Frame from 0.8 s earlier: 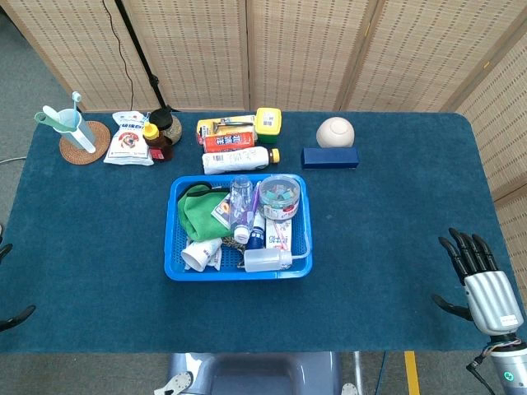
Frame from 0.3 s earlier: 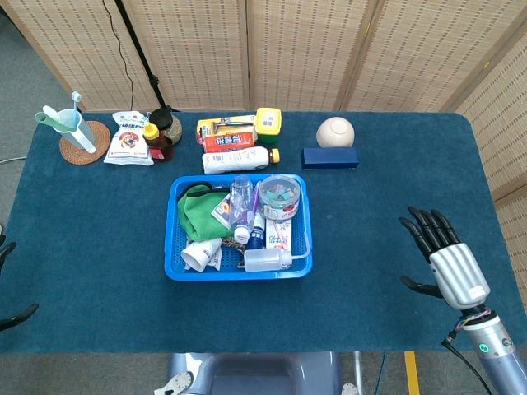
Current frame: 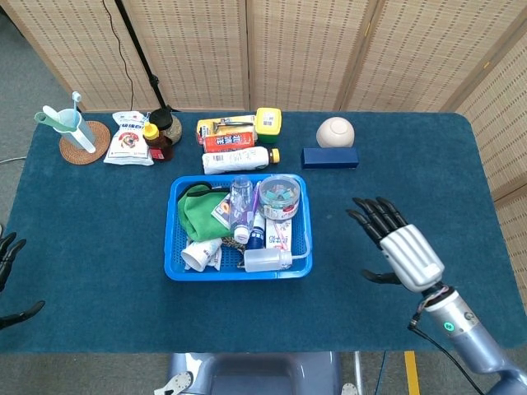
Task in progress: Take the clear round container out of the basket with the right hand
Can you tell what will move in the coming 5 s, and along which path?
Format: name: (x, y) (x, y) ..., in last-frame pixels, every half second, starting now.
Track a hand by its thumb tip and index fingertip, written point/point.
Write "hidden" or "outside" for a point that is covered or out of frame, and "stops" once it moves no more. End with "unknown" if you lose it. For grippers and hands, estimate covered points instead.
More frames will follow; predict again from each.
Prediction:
clear plastic bottle with white cap: (240, 207) (240, 207) (240, 207) (240, 207) (240, 207) (237, 204) (255, 181) (319, 165) (357, 176) (364, 184) (369, 172)
left robot hand: (44, 302)/(26, 240) (43, 299)/(23, 237) (39, 298)/(16, 236) (33, 296)/(8, 235) (30, 295)/(3, 233) (28, 295)/(2, 232) (30, 296)/(5, 233) (36, 297)/(13, 234) (39, 297)/(18, 235) stops
right robot hand: (362, 272)/(347, 211) (294, 271)/(264, 216) (270, 260)/(239, 208) (256, 248)/(224, 200) (248, 243)/(217, 195) (242, 239)/(219, 203) (258, 218)/(243, 188) (319, 198)/(307, 168) (356, 203)/(345, 175) (362, 223)/(342, 183) (350, 238)/(325, 185)

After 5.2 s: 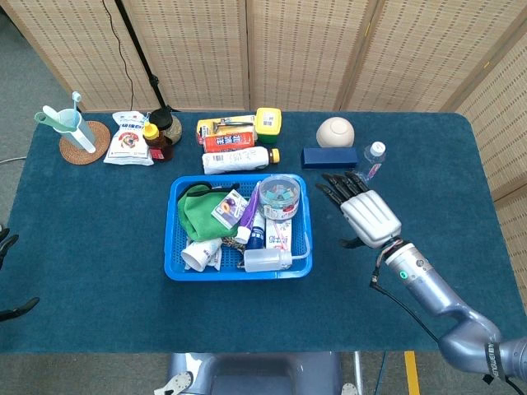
clear round container of clips: (279, 197) (279, 197) (279, 197) (278, 198) (277, 199) (275, 199) (289, 188) (340, 183) (357, 200) (359, 207) (355, 217)
right robot hand: (340, 242)/(316, 185) (300, 229)/(279, 172) (285, 223)/(269, 170) (278, 221)/(266, 169) (277, 217)/(265, 174) (275, 215)/(266, 184) (288, 204)/(282, 175) (336, 199)/(332, 169) (352, 212)/(350, 181) (359, 223)/(353, 174) (375, 239)/(363, 179)

